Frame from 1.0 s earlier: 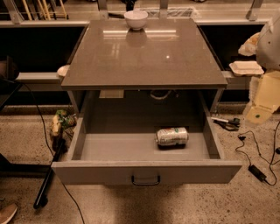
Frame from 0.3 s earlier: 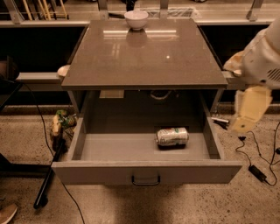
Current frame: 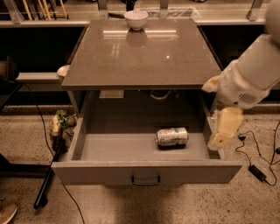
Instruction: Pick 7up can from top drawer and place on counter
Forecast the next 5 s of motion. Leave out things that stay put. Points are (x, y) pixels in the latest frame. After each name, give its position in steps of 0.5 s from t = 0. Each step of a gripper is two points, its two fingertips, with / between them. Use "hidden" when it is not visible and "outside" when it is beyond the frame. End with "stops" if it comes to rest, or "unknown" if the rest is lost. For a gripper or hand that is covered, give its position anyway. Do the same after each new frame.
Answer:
silver 7up can: (172, 137) (172, 137) (172, 137) (172, 137) (172, 137) (172, 137) (172, 137) (172, 137) (171, 138) (174, 133) (181, 121)
robot gripper with yellow fingers: (212, 148)/(203, 88) (198, 159)/(189, 105) (192, 164)/(184, 112) (179, 155)/(173, 110) (172, 152)/(168, 111) (170, 151)/(168, 113) (171, 153)/(171, 115) (171, 149)/(170, 125) (171, 146)/(170, 129) (175, 141)/(172, 124) (182, 129)/(179, 111)

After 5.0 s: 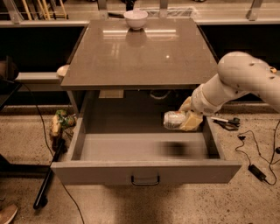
silver 7up can: (181, 121) (186, 113) (188, 97) (188, 76) (187, 58) (181, 56) (177, 54) (174, 52) (173, 53) (173, 53) (174, 50)
robot gripper with yellow fingers: (182, 129)/(179, 111) (187, 121)/(184, 103) (189, 105)/(185, 87) (190, 86)/(186, 66) (189, 67)/(185, 48) (183, 65)/(180, 46) (178, 62)/(177, 45) (174, 60)/(175, 43) (172, 59)/(175, 44) (172, 59)/(175, 43) (172, 57)/(176, 41)

